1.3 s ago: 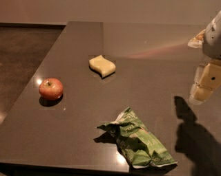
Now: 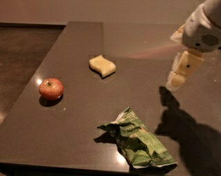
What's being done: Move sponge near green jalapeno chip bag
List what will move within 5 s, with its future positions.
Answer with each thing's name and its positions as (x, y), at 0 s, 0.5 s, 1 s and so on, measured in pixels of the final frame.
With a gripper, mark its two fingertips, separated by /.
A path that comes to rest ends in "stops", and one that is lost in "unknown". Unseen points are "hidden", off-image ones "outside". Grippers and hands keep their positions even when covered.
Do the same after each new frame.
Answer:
yellow sponge: (102, 66) (102, 66) (102, 66) (102, 66) (102, 66) (102, 66) (102, 66) (102, 66) (103, 66) (104, 66) (107, 64)
robot gripper: (170, 89)/(172, 38) (151, 85)/(156, 38) (134, 82)/(141, 41) (121, 80)/(130, 45) (115, 79)/(124, 47) (111, 79)/(120, 50) (109, 79)/(119, 53) (107, 79)/(116, 58) (108, 77)/(115, 61) (110, 74)/(114, 64) (115, 71)/(117, 63)

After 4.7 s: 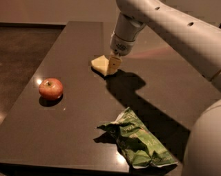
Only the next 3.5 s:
yellow sponge: (104, 66) (110, 64) (119, 63) (128, 68) (134, 74) (137, 83) (138, 91) (137, 91)
robot gripper: (111, 73)/(114, 65) (119, 71)/(119, 63) (129, 70)/(128, 62) (141, 74)/(137, 65) (149, 80)/(143, 70) (153, 87)/(145, 77) (155, 93)/(145, 83) (155, 96)/(142, 81)

